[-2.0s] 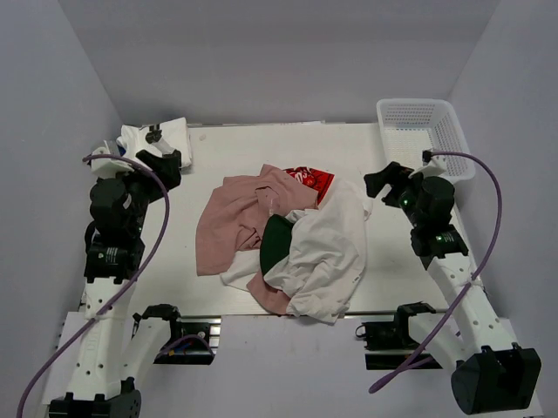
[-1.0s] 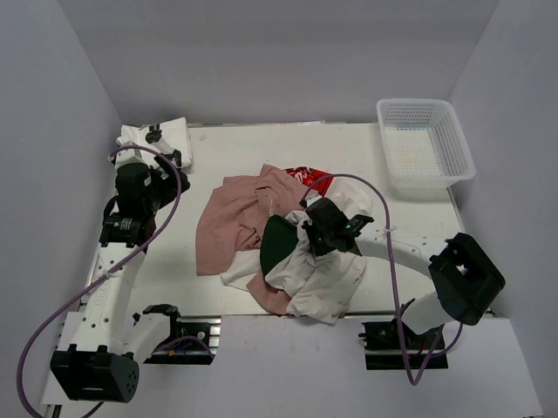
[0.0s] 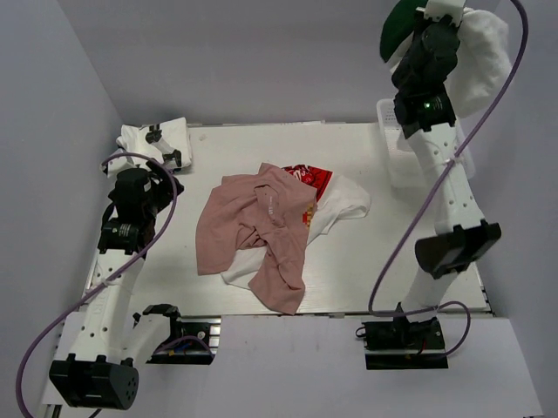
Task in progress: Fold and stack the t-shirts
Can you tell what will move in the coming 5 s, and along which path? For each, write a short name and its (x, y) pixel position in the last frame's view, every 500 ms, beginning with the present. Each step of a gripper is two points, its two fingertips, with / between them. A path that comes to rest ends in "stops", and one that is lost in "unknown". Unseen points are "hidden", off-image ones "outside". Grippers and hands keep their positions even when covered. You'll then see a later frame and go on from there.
white and green t-shirt: (449, 59) (435, 114) (420, 141) stops
pink t-shirt: (256, 230) (256, 230) (256, 230) (256, 230) (271, 194) (347, 93) (438, 102) (426, 138) stops
robot's left gripper: (150, 198)/(174, 179) (143, 200)/(167, 179) (154, 206)/(176, 186) (157, 210)/(179, 189) (156, 211)/(178, 190) (153, 215)/(175, 194) (175, 199)/(198, 185) (213, 216)/(233, 209) (242, 255)/(266, 255) (242, 279)/(263, 282) (243, 268)/(243, 268)
robot's right gripper: (451, 18)/(453, 19) (419, 103)/(447, 104) (314, 139)/(339, 130) (265, 206)/(282, 195) (275, 166)/(275, 166) (391, 23)/(391, 23) (465, 50)/(465, 50) (407, 104)/(436, 106) (344, 152)/(367, 152) (342, 186)/(365, 190) (342, 201)/(366, 204)

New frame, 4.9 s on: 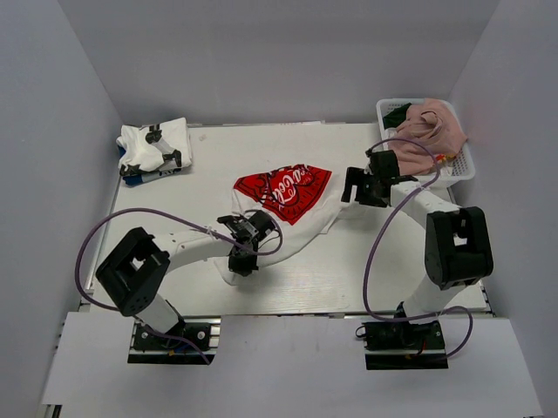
white t-shirt with red Coca-Cola print: (287, 217) (298, 213) (319, 208) (320, 210) (326, 193) (307, 158) (294, 201) (282, 251) (282, 251) (282, 251) (278, 235)
robot's left gripper: (245, 273)/(245, 273) (232, 207)/(232, 207) (253, 205)/(282, 212) (297, 252)/(316, 266) (295, 222)/(295, 222) (178, 122)/(178, 122) (186, 81)/(186, 81) (216, 154)/(242, 151) (225, 199)/(252, 194) (221, 240)/(246, 233) (225, 175)/(248, 171)
robot's right gripper: (342, 199)/(366, 203) (361, 196)/(361, 196) (369, 148)/(369, 148) (366, 162)/(366, 162) (376, 155)/(376, 155) (433, 95)/(433, 95) (421, 72)/(421, 72) (327, 170)/(349, 172) (324, 182)/(347, 182) (327, 213)/(350, 216) (326, 250)/(351, 252)

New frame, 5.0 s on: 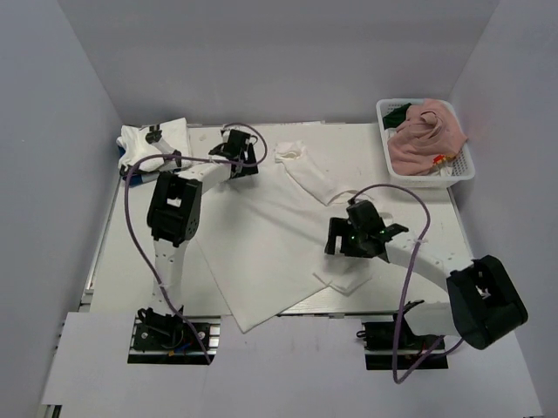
white t-shirt with red Coca-Cola print: (278, 234) (276, 233) (279, 229) (274, 200) (274, 204) (272, 206) (270, 206) (271, 207) (273, 210) (278, 219) (278, 219)
robot's left gripper: (225, 175)/(248, 171) (223, 188)/(249, 184) (221, 229)/(245, 222) (229, 178)/(252, 172) (218, 188)/(242, 183) (210, 190)/(234, 184) (207, 189)/(231, 184) (209, 209)/(234, 201) (211, 235)/(234, 223) (201, 239)/(225, 227) (201, 227)/(225, 216)
robot's right gripper: (326, 250)/(351, 253) (310, 239)/(335, 232) (306, 246)/(331, 240) (294, 229)/(317, 222) (292, 260)/(311, 247) (352, 256)/(352, 256) (353, 247)/(383, 255) (310, 241)/(336, 236) (379, 258)/(405, 267) (396, 239)/(424, 257) (306, 196)/(329, 184)

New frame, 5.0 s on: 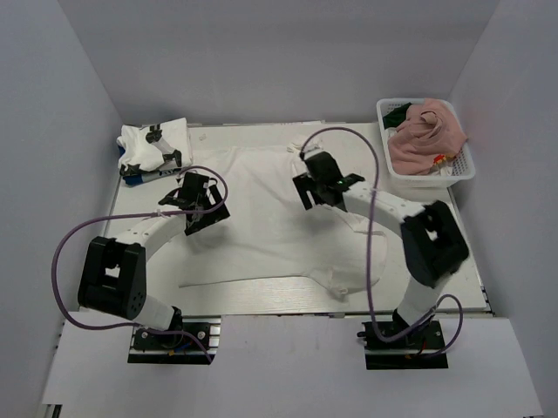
white t-shirt with red Coca-Cola print: (278, 219) (279, 218) (284, 216) (287, 214) (287, 214) (287, 213) (287, 208) (287, 208) (285, 214) (280, 232) (278, 237)
robot's left gripper: (200, 228)/(224, 217) (203, 224)/(227, 213) (199, 224)/(222, 213) (197, 225)/(221, 214) (198, 227)/(222, 217) (199, 228)/(223, 218) (199, 228)/(224, 218) (201, 218)/(226, 208) (202, 229)/(227, 219) (194, 249)/(219, 237) (205, 217)/(229, 207)
robot's right gripper: (310, 200)/(333, 189) (303, 184)/(315, 178) (349, 157)/(349, 157) (339, 150)/(363, 145) (309, 160)/(329, 148) (330, 120)/(330, 120) (329, 124)/(353, 119) (318, 149)/(340, 146) (329, 190)/(352, 192) (335, 220)/(360, 218) (308, 167)/(332, 162)

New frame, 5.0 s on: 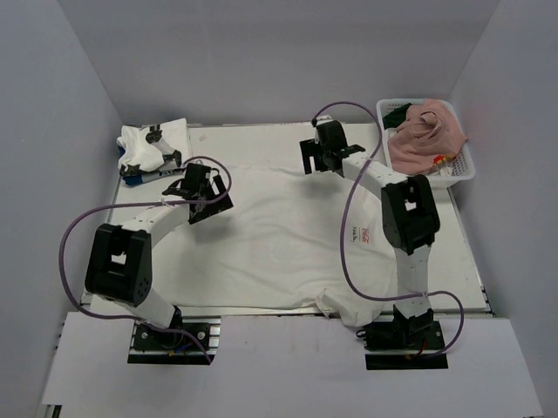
white t-shirt with red Coca-Cola print: (278, 237) (278, 237) (278, 236) (279, 235) (279, 234) (279, 229) (284, 203) (286, 187) (289, 194) (292, 205) (292, 205)
robot's left gripper: (204, 216)/(229, 206) (206, 220)/(230, 211) (206, 220)/(230, 211) (205, 219)/(229, 210) (201, 219)/(226, 210) (200, 225)/(224, 216) (211, 178)/(234, 170) (212, 184)/(236, 176) (198, 229)/(222, 217) (193, 231)/(217, 218) (195, 232)/(219, 220)
robot's right gripper: (309, 167)/(332, 162) (320, 170)/(326, 168) (342, 151)/(342, 151) (337, 149)/(359, 141) (341, 209)/(367, 212) (345, 220)/(370, 224) (343, 157)/(366, 160) (305, 177)/(329, 170) (309, 255)/(334, 249) (329, 278)/(354, 280) (336, 277)/(363, 278)

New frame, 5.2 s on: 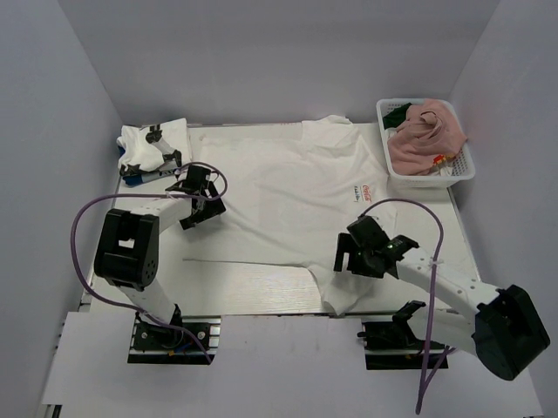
white t-shirt with red Coca-Cola print: (292, 204) (293, 203) (295, 198) (296, 193) (296, 193) (295, 194) (295, 196) (294, 197) (293, 189) (293, 180) (293, 178)
robot's left gripper: (194, 224)/(218, 213) (196, 215)/(220, 205) (203, 202)/(227, 194) (190, 207)/(214, 193) (187, 261)/(205, 245) (200, 250)/(200, 250) (192, 255)/(192, 255) (192, 258)/(192, 258) (195, 224)/(195, 224) (193, 203)/(193, 203) (182, 199)/(201, 181)
robot's right gripper: (335, 268)/(361, 272) (346, 245)/(371, 254) (358, 212)/(381, 222) (354, 211)/(380, 216) (352, 264)/(378, 271) (343, 278)/(367, 285) (357, 288)/(357, 288) (355, 283)/(355, 283) (347, 218)/(347, 218) (346, 181)/(346, 181) (337, 168)/(360, 169)

